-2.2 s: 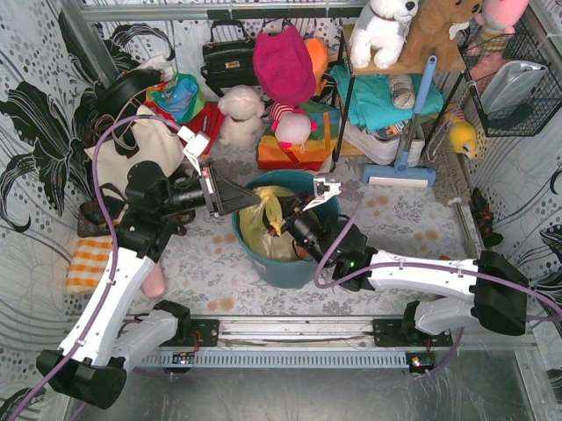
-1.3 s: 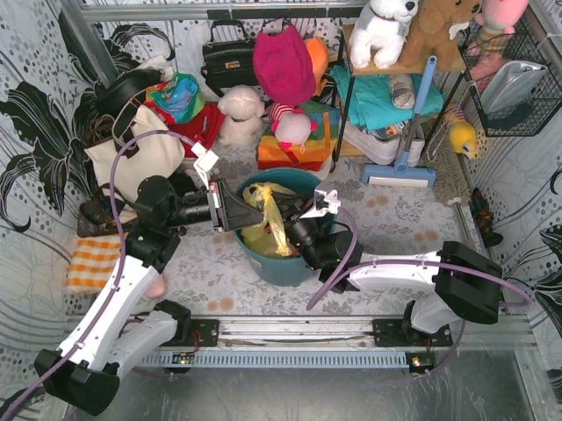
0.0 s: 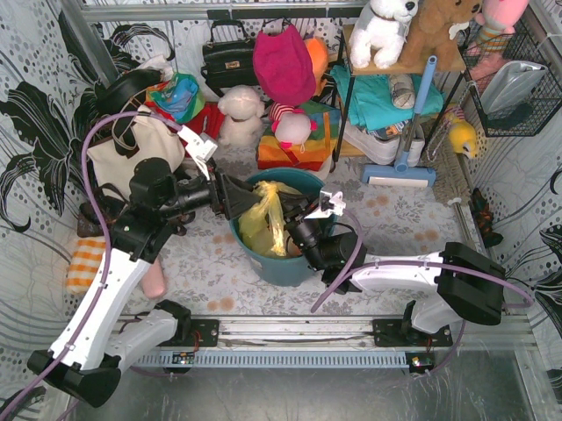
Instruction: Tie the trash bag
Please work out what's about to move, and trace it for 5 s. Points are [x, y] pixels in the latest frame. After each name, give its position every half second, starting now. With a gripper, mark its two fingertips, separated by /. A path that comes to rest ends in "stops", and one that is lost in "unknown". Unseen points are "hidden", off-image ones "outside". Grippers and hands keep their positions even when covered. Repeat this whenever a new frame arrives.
robot's left gripper: [254, 188]/[264, 200] [259, 197]/[260, 199] [263, 212]/[263, 212] [264, 224]/[264, 225] [238, 200]/[250, 214] [248, 188]/[261, 207] [261, 202]/[262, 203] [266, 223]/[266, 223] [265, 219]/[266, 220] [247, 202]/[254, 215] [236, 168]/[246, 180]
robot's right gripper: [259, 186]/[259, 186] [260, 185]/[260, 185] [259, 185]/[259, 185] [259, 184]/[259, 184] [259, 184]/[259, 184] [259, 184]/[259, 184] [259, 184]/[259, 184] [256, 180]/[256, 180] [245, 190]/[245, 190] [245, 194]/[245, 194] [246, 194]/[246, 194]

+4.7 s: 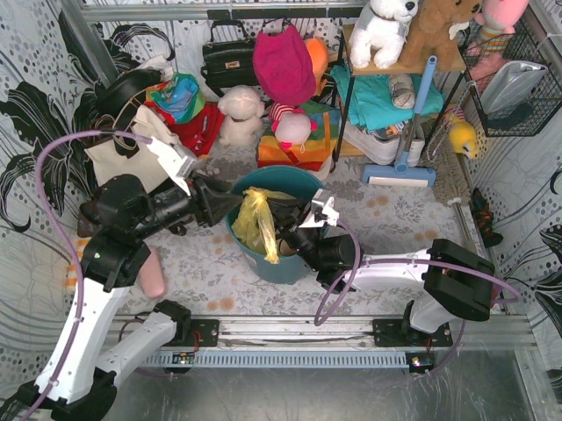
robot's left gripper: [234, 186]/[245, 199] [244, 173]/[253, 184] [239, 181]/[247, 192] [237, 186]/[245, 198] [245, 185]/[252, 199] [254, 190]/[256, 196] [254, 189]/[254, 189] [248, 184]/[248, 184] [247, 181]/[247, 181] [243, 172]/[243, 172] [239, 163]/[239, 163]
robot's right gripper: [246, 194]/[246, 194] [247, 194]/[247, 194] [247, 194]/[247, 194] [246, 194]/[246, 194] [247, 194]/[247, 194] [247, 193]/[247, 193] [247, 194]/[247, 194] [262, 199]/[262, 199] [279, 207]/[287, 199] [262, 226]/[270, 218] [261, 237]/[270, 228]

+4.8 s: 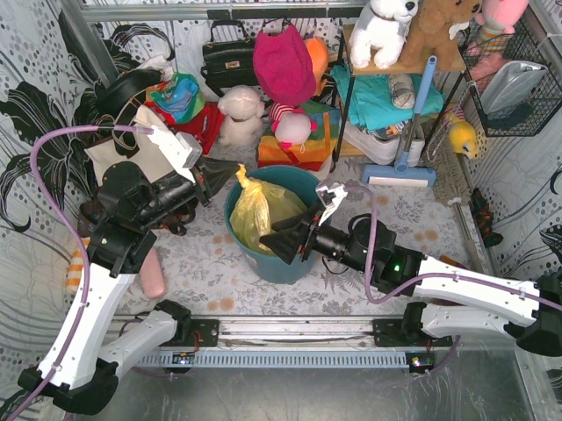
robot's left gripper: [239, 165]/[239, 165] [241, 162]/[241, 162] [243, 164]/[243, 164] [235, 154]/[235, 154] [228, 147]/[245, 154] [221, 155]/[243, 158] [223, 156]/[244, 155] [205, 180]/[223, 171] [233, 198]/[239, 183] [242, 177]/[243, 172] [246, 172]/[246, 172]
robot's right gripper: [261, 237]/[271, 226] [259, 239]/[271, 226] [258, 230]/[262, 226] [278, 229]/[278, 229] [282, 234]/[282, 234] [282, 234]/[282, 234] [282, 233]/[282, 233] [281, 232]/[281, 232] [279, 229]/[279, 229] [281, 232]/[281, 232] [274, 233]/[280, 229]

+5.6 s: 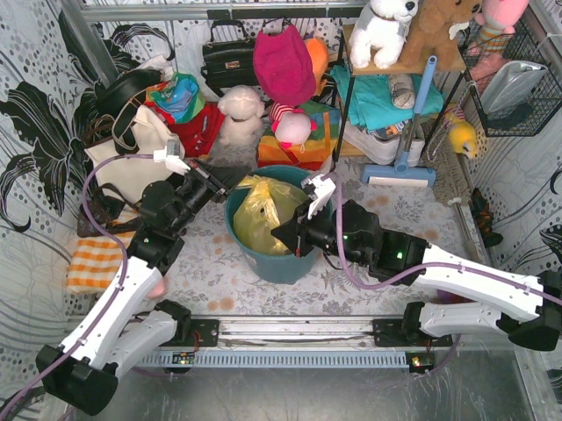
robot's left gripper: [250, 167]/[250, 167] [249, 139]/[249, 139] [237, 147]/[248, 145] [215, 162]/[234, 154] [229, 194]/[245, 182] [230, 195]/[243, 184] [227, 200]/[239, 188] [236, 201]/[236, 188] [238, 190]/[238, 182] [239, 181]/[239, 180] [232, 165]/[232, 165]
robot's right gripper: [272, 230]/[272, 230] [279, 234]/[279, 234] [277, 244]/[277, 244] [278, 239]/[278, 239] [277, 239]/[277, 239] [277, 238]/[277, 238] [276, 237]/[276, 237] [274, 237]/[274, 237] [274, 236]/[274, 236] [275, 234]/[275, 234] [282, 233]/[282, 233]

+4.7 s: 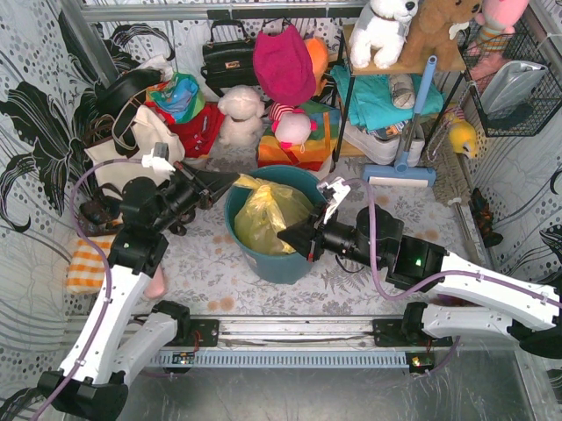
robot's left gripper: [239, 175]/[239, 175] [235, 159]/[235, 159] [241, 144]/[241, 144] [255, 135]/[255, 135] [266, 131]/[266, 131] [275, 136]/[275, 136] [279, 145]/[279, 145] [279, 145]/[279, 145] [280, 145]/[280, 145] [281, 145]/[281, 145] [277, 140]/[277, 140]
robot's right gripper: [278, 233]/[278, 233] [281, 230]/[281, 230] [273, 238]/[273, 238] [265, 260]/[265, 260] [279, 250]/[279, 236] [291, 238]/[291, 217] [271, 240]/[269, 218] [261, 252]/[257, 232] [250, 238]/[249, 229] [249, 235]/[249, 235] [261, 225]/[261, 225]

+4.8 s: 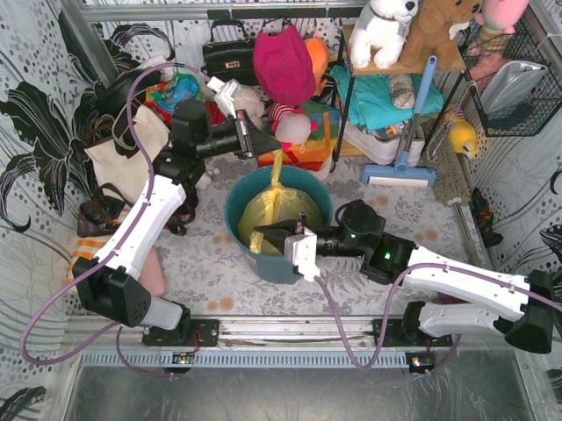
yellow trash bag: [278, 219] [277, 211] [277, 212] [277, 214] [278, 216] [276, 212] [273, 207] [274, 210] stops
robot's left gripper: [279, 143]/[279, 143] [276, 126]/[276, 126] [274, 133]/[274, 133] [273, 137]/[273, 137] [271, 136]/[271, 136] [268, 122]/[268, 122] [246, 130]/[246, 130] [242, 115]/[242, 115] [243, 138]/[250, 137] [239, 148]/[256, 140] [243, 154]/[260, 144]
robot's right gripper: [253, 231]/[253, 231] [266, 218]/[266, 218] [274, 238]/[274, 238] [272, 232]/[282, 215] [278, 225]/[290, 224] [268, 216]/[268, 216] [278, 237]/[278, 237] [279, 214]/[279, 214] [279, 231]/[279, 231] stops

